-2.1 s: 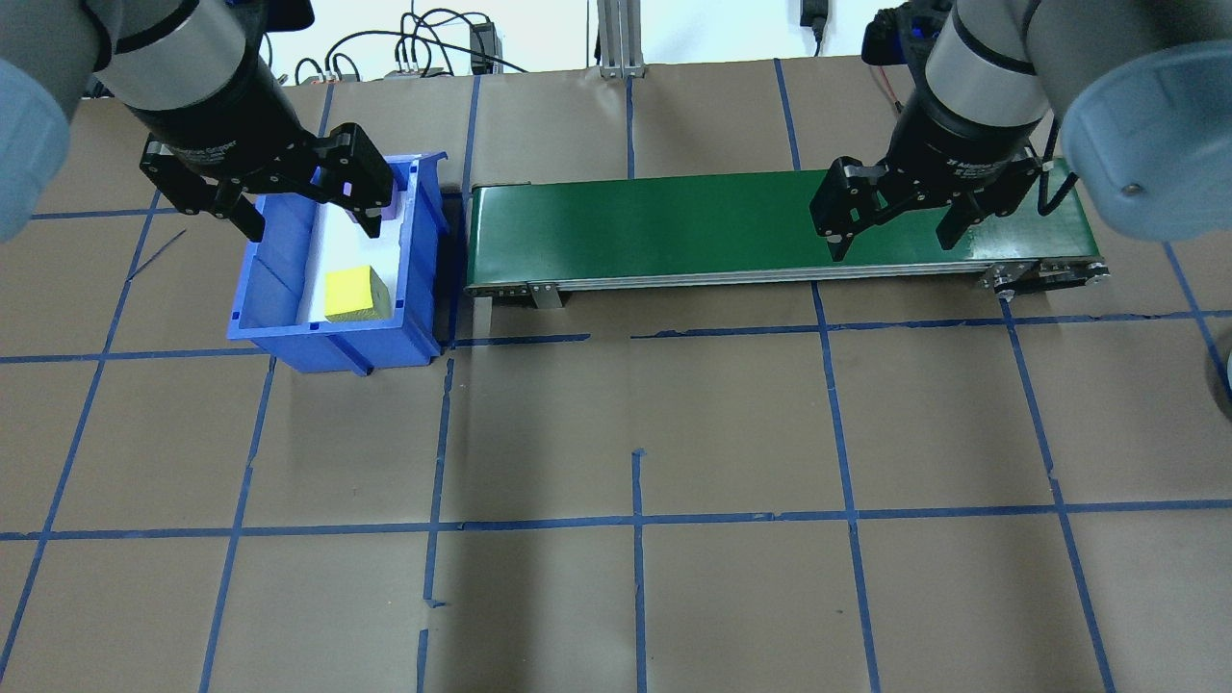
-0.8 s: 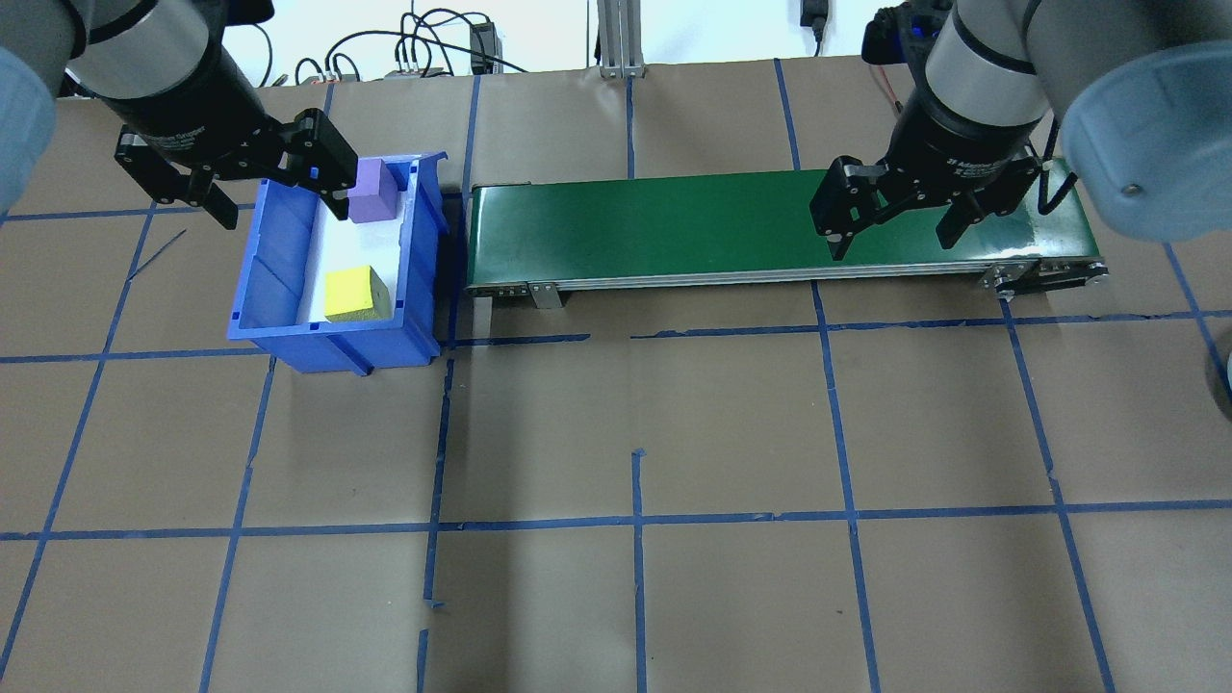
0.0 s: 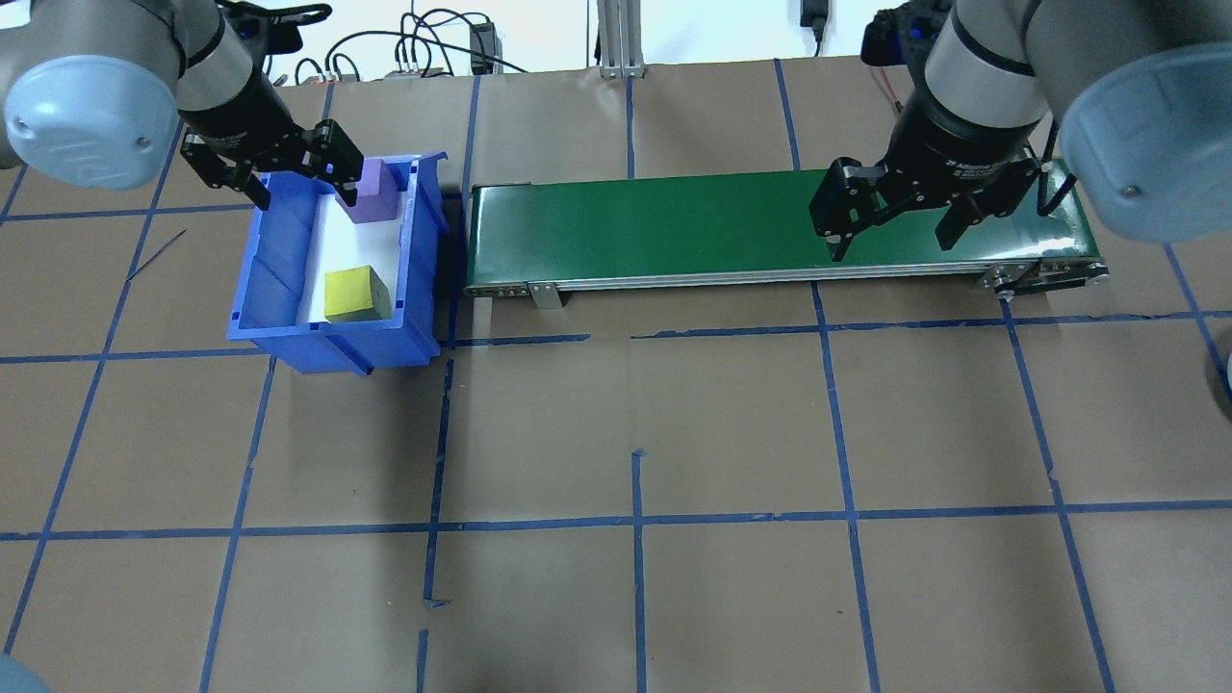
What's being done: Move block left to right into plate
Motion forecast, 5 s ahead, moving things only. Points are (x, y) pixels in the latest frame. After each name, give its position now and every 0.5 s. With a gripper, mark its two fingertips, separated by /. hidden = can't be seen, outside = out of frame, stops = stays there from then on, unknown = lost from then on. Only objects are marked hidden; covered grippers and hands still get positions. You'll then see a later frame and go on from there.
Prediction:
purple block: (368, 191) (368, 191) (368, 191) (368, 191) (366, 188) (354, 165) (342, 150) (392, 150) (503, 193) (515, 203) (538, 218)
robot's left gripper: (282, 207)/(360, 203) (314, 182)/(383, 178) (328, 169)/(393, 166) (341, 184)/(398, 181) (364, 194)/(390, 192) (352, 166)/(374, 165) (335, 149)/(360, 147) (452, 161)/(477, 160) (497, 197)/(534, 198) (489, 212)/(556, 212) (484, 180)/(555, 179)

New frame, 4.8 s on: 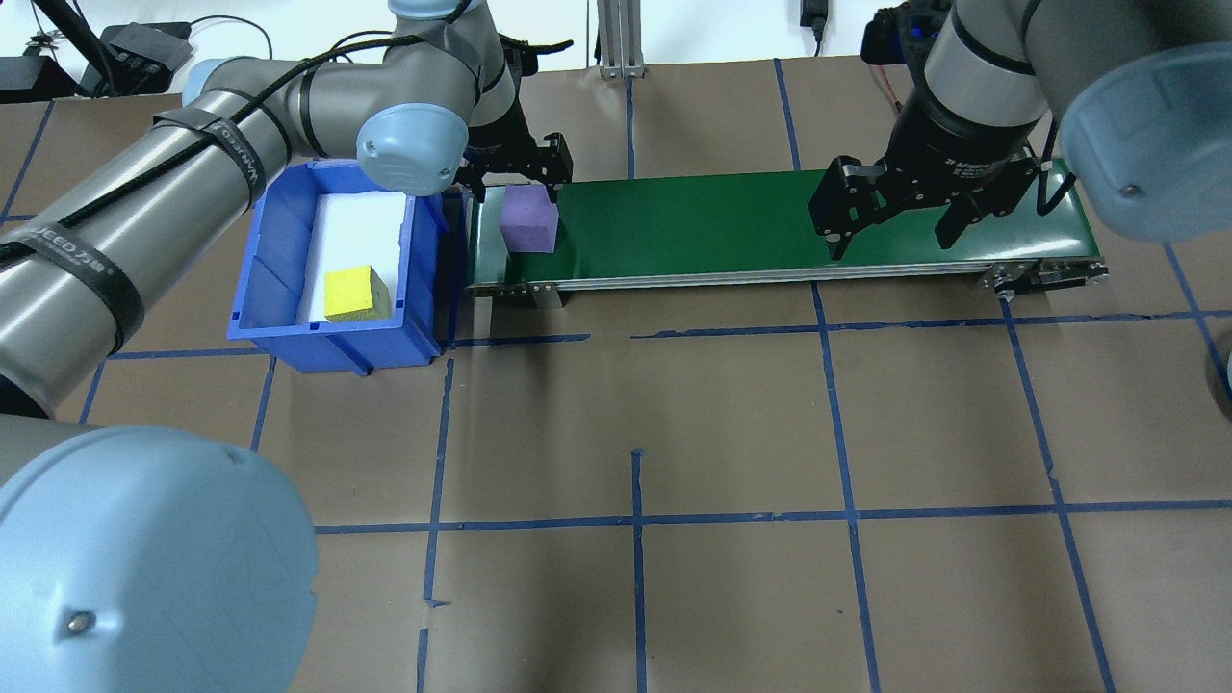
purple block: (529, 218) (555, 218) (579, 216) (601, 215) (625, 214) (651, 212) (670, 212) (697, 211) (729, 209) (755, 208) (779, 207)
yellow block: (356, 295) (356, 295) (356, 295) (356, 295) (356, 295) (356, 295) (354, 298) (336, 270) (336, 222) (403, 188) (471, 192)
robot's left gripper: (486, 197)/(555, 197) (453, 147)/(528, 142) (310, 178)/(385, 166) (304, 259)/(375, 246) (312, 279)/(379, 268) (341, 291)/(385, 284) (344, 306)/(380, 300) (333, 286)/(369, 280) (302, 204)/(342, 199) (398, 170)/(439, 171) (472, 175)/(510, 177)
robot's right gripper: (834, 251)/(936, 242) (835, 251)/(936, 242) (835, 251)/(936, 242) (835, 251)/(936, 242) (835, 252)/(936, 242) (835, 251)/(936, 242) (835, 251)/(936, 242) (845, 235)/(946, 228) (921, 177)/(1005, 181) (959, 189)/(1031, 192) (972, 196)/(1040, 200)

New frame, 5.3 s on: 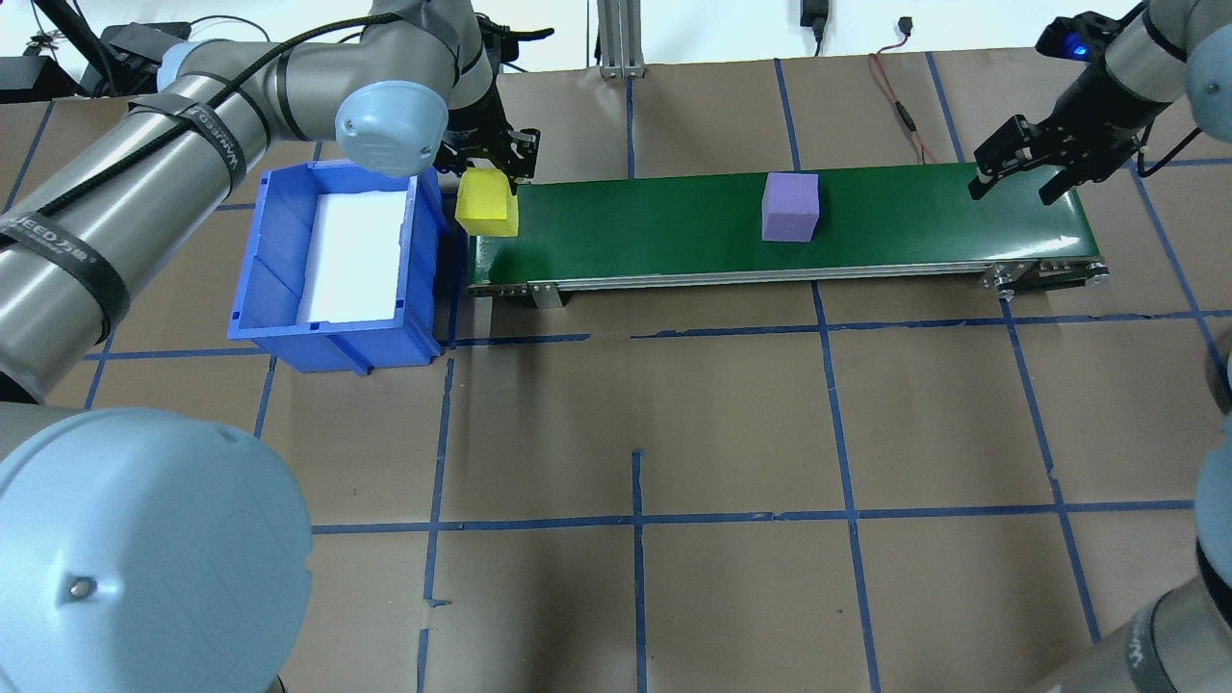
purple block: (791, 206) (821, 205) (846, 203) (873, 202) (901, 200) (926, 199) (955, 198) (972, 198) (974, 198) (1035, 202) (1124, 210)
yellow block: (487, 202) (498, 214) (510, 216) (531, 215) (558, 214) (583, 212) (611, 212) (636, 210) (664, 210) (691, 209) (717, 208)
robot's left gripper: (481, 190)/(518, 193) (490, 199)/(526, 201) (478, 199)/(545, 200) (486, 182)/(555, 177) (473, 147)/(552, 136) (403, 172)/(499, 161) (326, 194)/(428, 184) (268, 218)/(374, 216) (259, 228)/(365, 229) stops
robot's right gripper: (971, 196)/(1037, 202) (970, 191)/(1035, 199) (967, 188)/(1032, 200) (952, 176)/(1013, 191) (946, 173)/(1004, 190) (946, 173)/(1005, 189) (944, 174)/(1002, 189) (940, 181)/(998, 195) (956, 198)/(965, 200) (974, 201)/(978, 201) (1111, 213)/(1116, 213)

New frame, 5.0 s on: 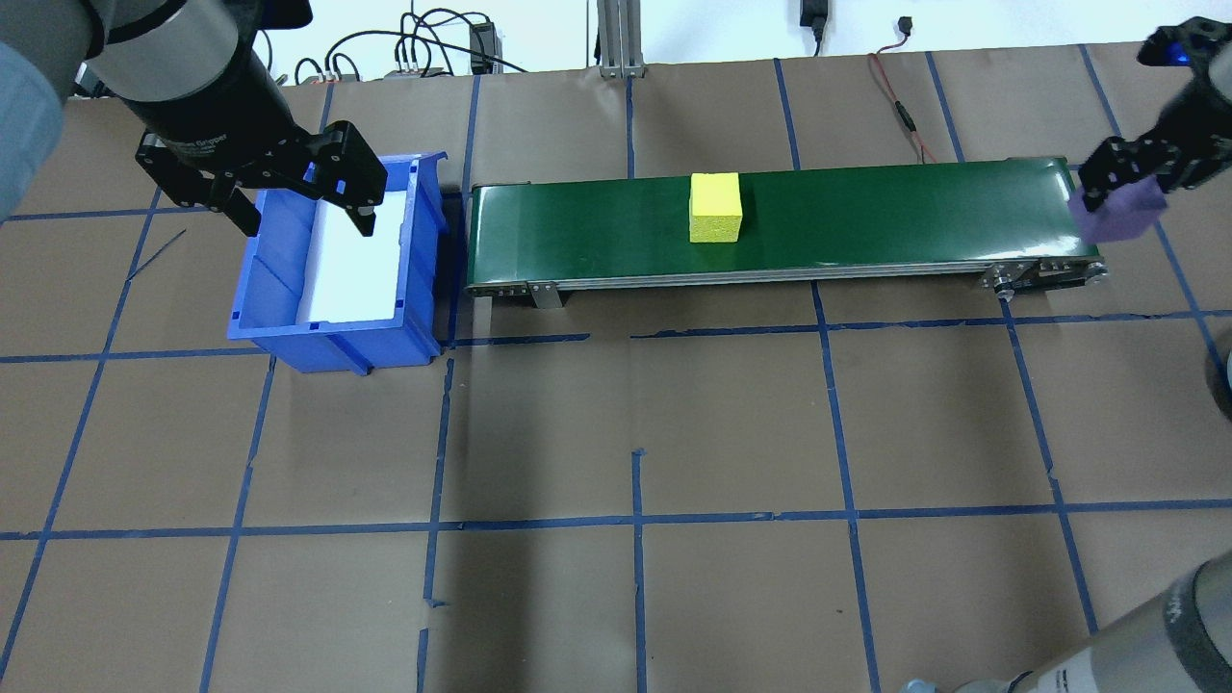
purple block: (1118, 206) (1230, 279) hidden hidden hidden hidden hidden hidden hidden hidden hidden
yellow block: (716, 208) (739, 206) (767, 205) (791, 204) (812, 203) (844, 201) (870, 200) (896, 199) (922, 197) (949, 196) (1019, 207)
robot's right gripper: (1102, 209)/(1107, 209) outside outside outside (1224, 247)/outside (1041, 200)/(1108, 198) (961, 183)/(1018, 186) (920, 163)/(978, 177) (904, 164)/(962, 180) (909, 182)/(962, 192) (982, 205)/(995, 205)

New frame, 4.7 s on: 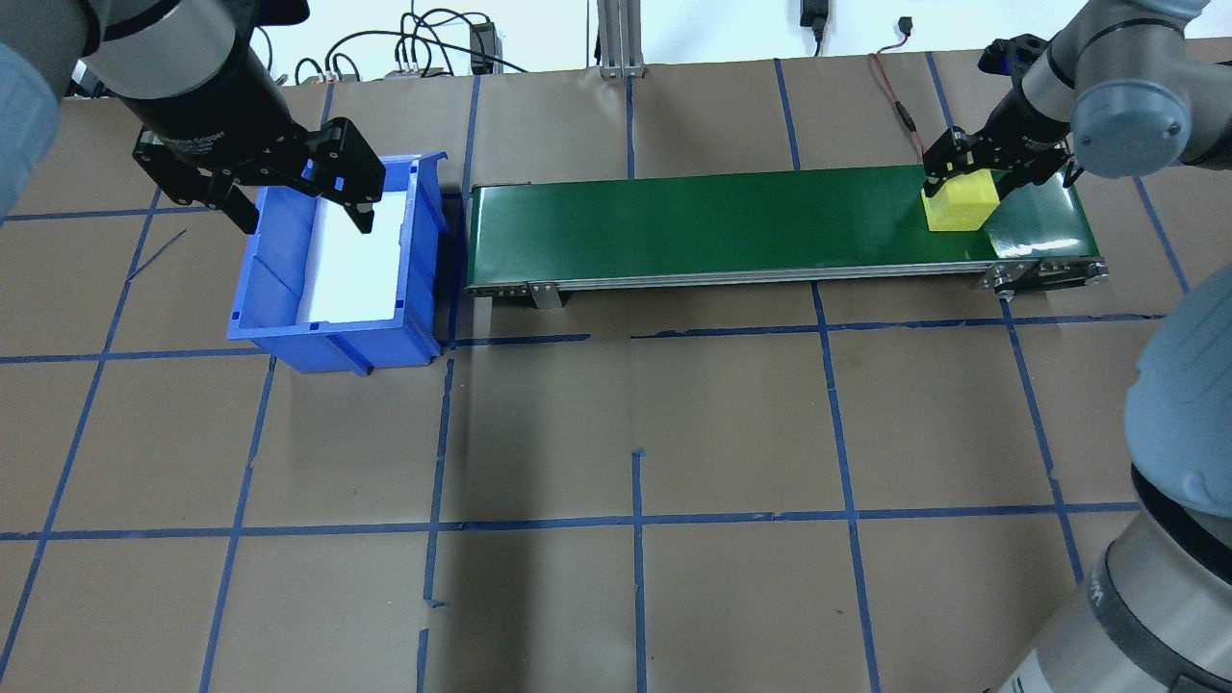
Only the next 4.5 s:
yellow block: (961, 196) (1058, 214) hidden hidden hidden hidden hidden hidden hidden hidden
robot's right gripper: (940, 199)/(965, 201) (1030, 212)/(1044, 210) outside outside outside outside outside (1190, 303)/outside (935, 244)/(1035, 229) (800, 242)/(902, 230)

